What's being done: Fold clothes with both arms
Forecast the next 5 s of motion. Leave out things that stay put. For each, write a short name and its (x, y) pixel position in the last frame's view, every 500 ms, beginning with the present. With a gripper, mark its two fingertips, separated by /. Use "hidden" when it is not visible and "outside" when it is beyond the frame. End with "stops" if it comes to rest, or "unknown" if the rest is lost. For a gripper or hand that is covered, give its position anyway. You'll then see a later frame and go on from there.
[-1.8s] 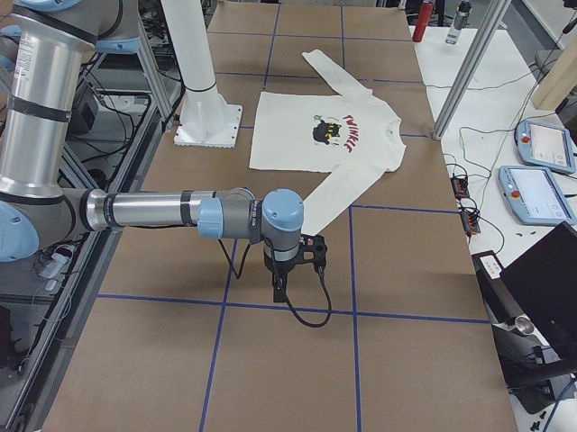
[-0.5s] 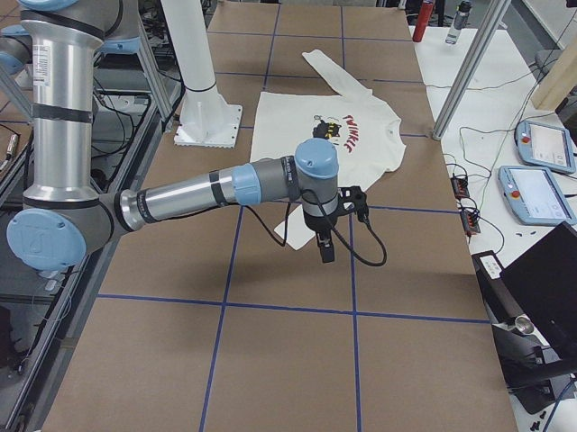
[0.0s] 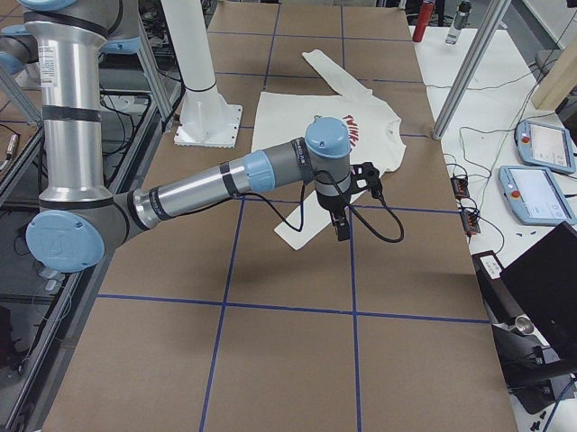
robot's right gripper: (332, 208)/(341, 236) (318, 207)/(323, 234) (311, 218)/(312, 238) (305, 232)/(306, 247) (297, 241)/(298, 253) (295, 242)/(296, 253) (296, 242)/(297, 252) (297, 245)/(297, 246) (302, 228)/(302, 228) (325, 180)/(326, 181) (355, 121)/(355, 121)

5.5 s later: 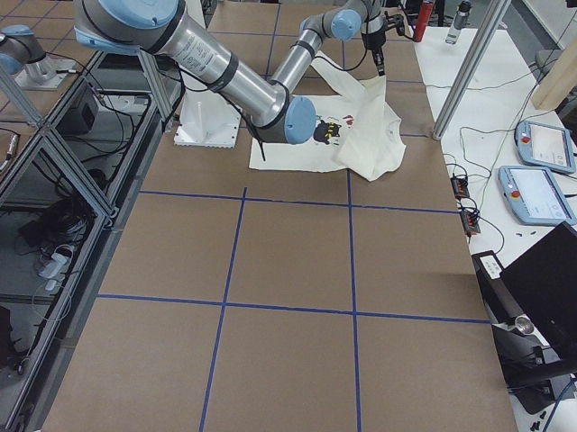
robot's left gripper: outside outside outside outside outside outside (326, 3)/(317, 9) (314, 24)/(306, 31) (308, 39)/(300, 47) (308, 48)/(301, 55) (309, 52)/(303, 58)
robot's right gripper: (380, 77)/(380, 77) (364, 76)/(364, 76) (355, 68)/(355, 69) (357, 67)/(358, 71) (369, 54)/(369, 67) (384, 62)/(388, 75) (394, 104)/(405, 120) (380, 145)/(395, 165) (365, 155)/(380, 176) (363, 157)/(378, 178) (362, 159)/(376, 180)

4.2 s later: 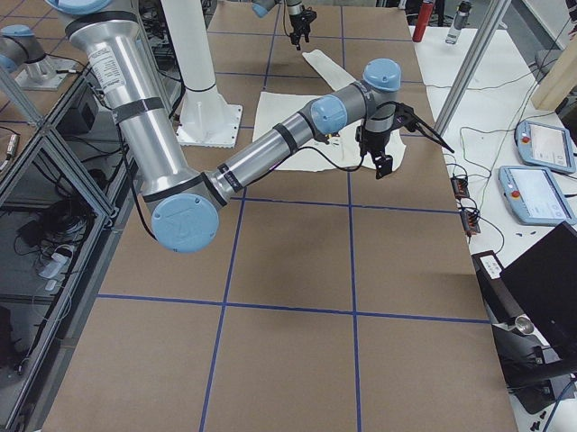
robot's left gripper: (307, 44)/(299, 51) (309, 50)/(302, 58) (308, 54)/(305, 57) (313, 52)/(313, 52) (342, 52)/(342, 52) (365, 55)/(365, 55) (372, 93)/(372, 93) (360, 120)/(360, 120) (357, 132)/(357, 132) (359, 131)/(359, 136) (358, 98)/(354, 109)
robot's right gripper: (363, 156)/(378, 177) (363, 158)/(378, 179) (360, 159)/(375, 180) (357, 163)/(371, 184) (355, 169)/(369, 190) (356, 170)/(369, 192) (357, 171)/(370, 193) (357, 172)/(370, 194) (357, 172)/(369, 194) (357, 171)/(370, 193) (356, 150)/(371, 170)

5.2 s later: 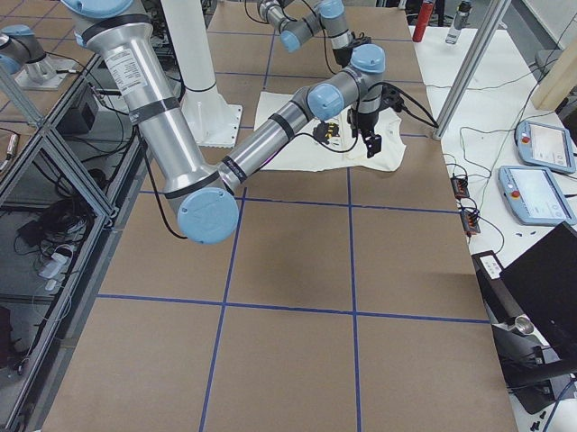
robot's left gripper: (357, 85)/(351, 96) (351, 56)/(342, 65) (340, 46)/(331, 54) (321, 54)/(316, 60) (292, 76)/(292, 81) (274, 87)/(274, 91) (262, 91)/(263, 95) stops
robot's right gripper: (355, 139)/(369, 158) (355, 119)/(366, 134) (333, 108)/(338, 124) (293, 106)/(291, 124) (278, 115)/(274, 135) stops

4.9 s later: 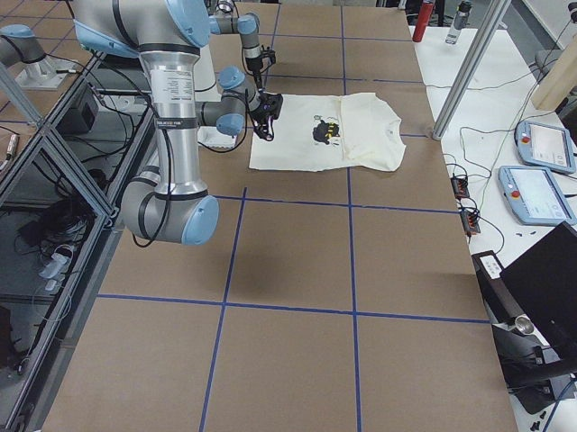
cream long-sleeve shirt: (326, 132) (326, 132) (326, 132) (326, 132) (326, 132) (326, 132) (326, 132) (326, 132) (326, 132) (318, 126) (307, 118)
robot's left gripper: (261, 93)/(261, 96) (261, 94)/(261, 95) (261, 94)/(261, 95) (261, 95)/(261, 96) (262, 95)/(262, 95) (261, 95)/(261, 95) (261, 95)/(261, 95) (261, 94)/(261, 95) (261, 92)/(261, 92) (249, 57)/(249, 58) (253, 39)/(253, 40)
robot's right gripper: (277, 117)/(272, 137) (278, 117)/(272, 137) (273, 126)/(267, 144) (262, 147)/(255, 160) (255, 155)/(248, 167) (254, 161)/(248, 171) (256, 162)/(251, 171) (255, 167)/(254, 168) (255, 163)/(255, 163) (247, 129)/(246, 129) (251, 113)/(251, 113)

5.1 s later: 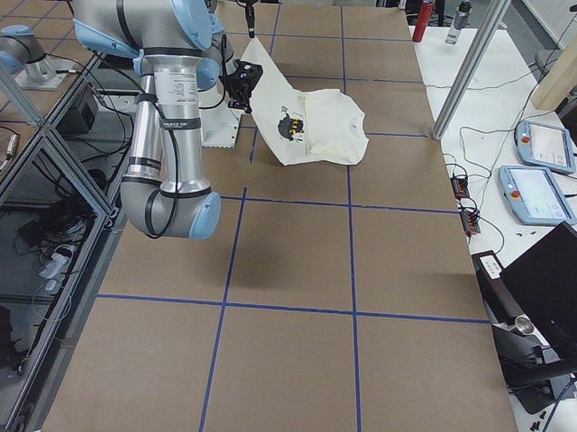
cream long-sleeve shirt: (306, 117) (313, 119) (319, 122) (326, 124) (327, 126) stops
robot's left gripper: (256, 39)/(256, 40) (288, 49)/(288, 49) (318, 47)/(318, 48) (339, 67)/(339, 67) (348, 83)/(348, 83) (349, 85)/(349, 86) (344, 76)/(343, 85) (317, 71)/(316, 79) (301, 83)/(301, 90) (297, 89)/(297, 96) (294, 92)/(294, 98)
robot's right gripper: (254, 112)/(253, 112) (294, 114)/(294, 115) (327, 123)/(327, 123) (347, 138)/(347, 138) (356, 150)/(356, 151) (356, 154)/(356, 155) (358, 144)/(355, 156) (354, 139)/(352, 155) stops

